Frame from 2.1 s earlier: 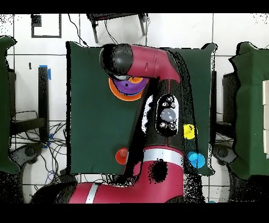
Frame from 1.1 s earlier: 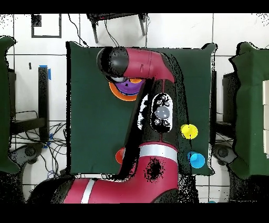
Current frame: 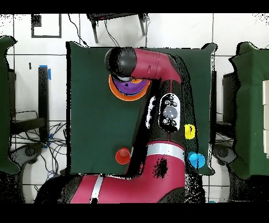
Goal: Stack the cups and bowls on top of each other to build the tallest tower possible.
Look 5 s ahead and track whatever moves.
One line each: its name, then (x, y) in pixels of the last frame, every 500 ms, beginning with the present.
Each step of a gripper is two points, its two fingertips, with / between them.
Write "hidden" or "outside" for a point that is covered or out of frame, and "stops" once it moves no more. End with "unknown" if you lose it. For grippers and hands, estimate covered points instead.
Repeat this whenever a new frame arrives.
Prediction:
gripper: (127, 65)/(136, 68) (127, 61)/(136, 64) (127, 60)/(136, 63) (127, 60)/(136, 63) (127, 60)/(136, 62) (127, 58)/(136, 61) (122, 59)/(131, 61) (115, 60)/(124, 63) (115, 61)/(124, 63) stops

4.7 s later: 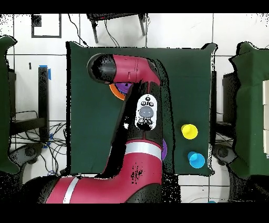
gripper: (116, 62)/(124, 65) (117, 62)/(125, 65) (122, 62)/(131, 65) (127, 68)/(135, 71) (128, 69)/(136, 72) (128, 68)/(136, 70) (128, 67)/(136, 70) (128, 67)/(136, 70) (128, 66)/(136, 68) stops

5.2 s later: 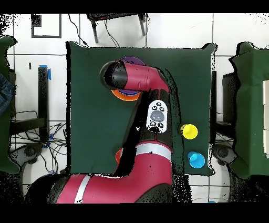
gripper: (124, 65)/(132, 68) (119, 66)/(128, 68) (119, 66)/(128, 68) (119, 66)/(128, 68) (119, 66)/(128, 68) (121, 66)/(129, 68) (122, 66)/(130, 68) (122, 66)/(131, 68) (128, 66)/(130, 67) (131, 66)/(131, 66) (131, 67)/(131, 67)

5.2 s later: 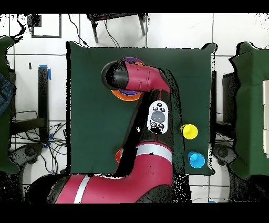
orange cup: (138, 72) (136, 72) (136, 71) (132, 69) (128, 70) (127, 70) (128, 70) stops
gripper: (130, 67)/(130, 67) (129, 67)/(129, 67) (129, 66)/(129, 66) (125, 65)/(125, 65) (120, 65)/(120, 65) (119, 65)/(119, 65) (119, 65)/(119, 65) (121, 65)/(121, 65) stops

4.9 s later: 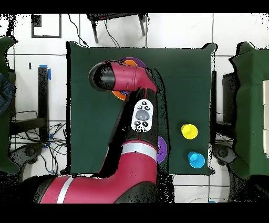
orange cup: (129, 69) (129, 69) (130, 69) (132, 69) (136, 69) (137, 70) (136, 71) (136, 71) (136, 72) (134, 72) (132, 73)
gripper: (121, 65)/(121, 65) (122, 65)/(122, 65) (122, 65)/(122, 65) (124, 64)/(124, 64) (130, 64)/(130, 64) (128, 66)/(128, 66) (128, 67)/(128, 67) (128, 67)/(128, 67) (128, 67)/(128, 67) (127, 67)/(127, 67) (124, 69)/(124, 69)

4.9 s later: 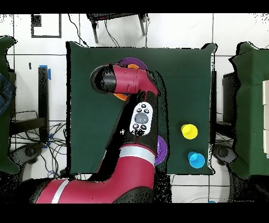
gripper: (125, 69)/(125, 69) (123, 69)/(123, 69) (124, 69)/(124, 69) (120, 68)/(129, 70) (120, 68)/(129, 70) (122, 71)/(131, 73) (131, 77)/(140, 80) (133, 86)/(141, 90) (134, 94)/(143, 98) (140, 100)/(148, 104) (139, 106)/(147, 109)

